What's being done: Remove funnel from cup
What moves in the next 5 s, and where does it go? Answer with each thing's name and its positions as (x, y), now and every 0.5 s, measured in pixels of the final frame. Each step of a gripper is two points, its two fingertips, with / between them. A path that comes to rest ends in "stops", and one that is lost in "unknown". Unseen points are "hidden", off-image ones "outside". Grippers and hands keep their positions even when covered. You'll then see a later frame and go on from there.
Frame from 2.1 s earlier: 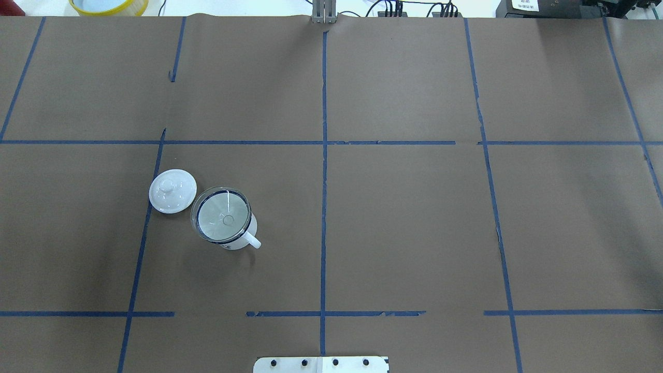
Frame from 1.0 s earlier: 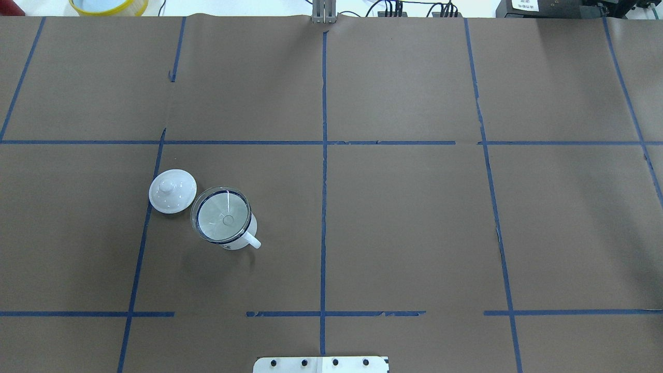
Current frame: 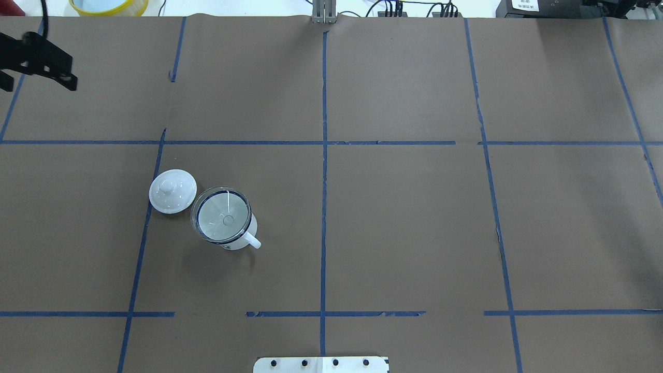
clear glass funnel: (222, 216) (222, 216) (222, 216) (222, 216) (221, 216) (205, 194) (179, 158) (154, 123) (154, 92) (167, 63) (189, 88)
robot's left gripper: (16, 86)/(74, 87) (140, 159)/(193, 159) (196, 191)/(242, 192) (219, 211)/(261, 211) (232, 214)/(259, 214) (247, 212)/(249, 212) (233, 193)/(235, 193) (184, 120)/(186, 119) (168, 42)/(170, 41) (169, 28)/(170, 26) (193, 68)/(193, 67)

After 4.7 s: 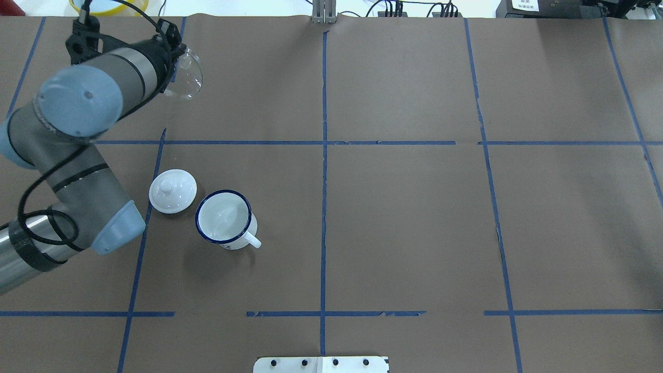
clear glass funnel: (179, 75) (196, 96) (201, 104) stops
robot's left gripper: (180, 46)/(180, 44) (198, 76)/(199, 74) (203, 84)/(203, 83) (201, 88)/(202, 82) (196, 99)/(206, 73) (191, 117)/(213, 89) (158, 143)/(191, 124) (126, 162)/(164, 153) (131, 182)/(171, 177) (150, 190)/(188, 187) (154, 190)/(189, 187)

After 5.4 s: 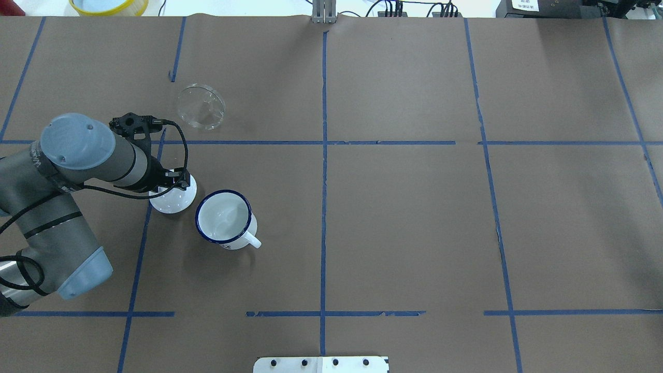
white lid with knob: (173, 191) (173, 190) (173, 189) (172, 188) (163, 176) (141, 163) (165, 178) (201, 201) (222, 214) (221, 212) (218, 211)
robot's left gripper: (157, 188)/(185, 186) (159, 188)/(182, 187) (160, 187)/(180, 185) (160, 185)/(176, 183) (152, 173)/(168, 171) (123, 154)/(141, 153) (146, 169)/(166, 165) (201, 207)/(220, 202) (211, 210)/(229, 205) (209, 206)/(226, 202) (205, 207)/(223, 203)

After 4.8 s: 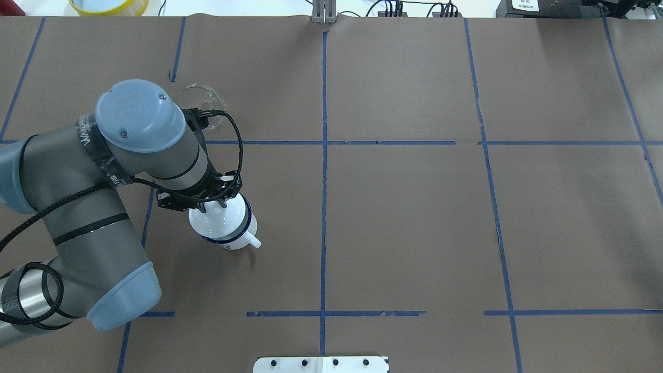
robot's left gripper: (205, 207)/(223, 203) (206, 208)/(223, 204) (208, 208)/(225, 204) (207, 208)/(225, 204) (192, 207)/(237, 197) (164, 158)/(212, 153) (98, 98)/(147, 99) outside/(7, 65) outside outside outside

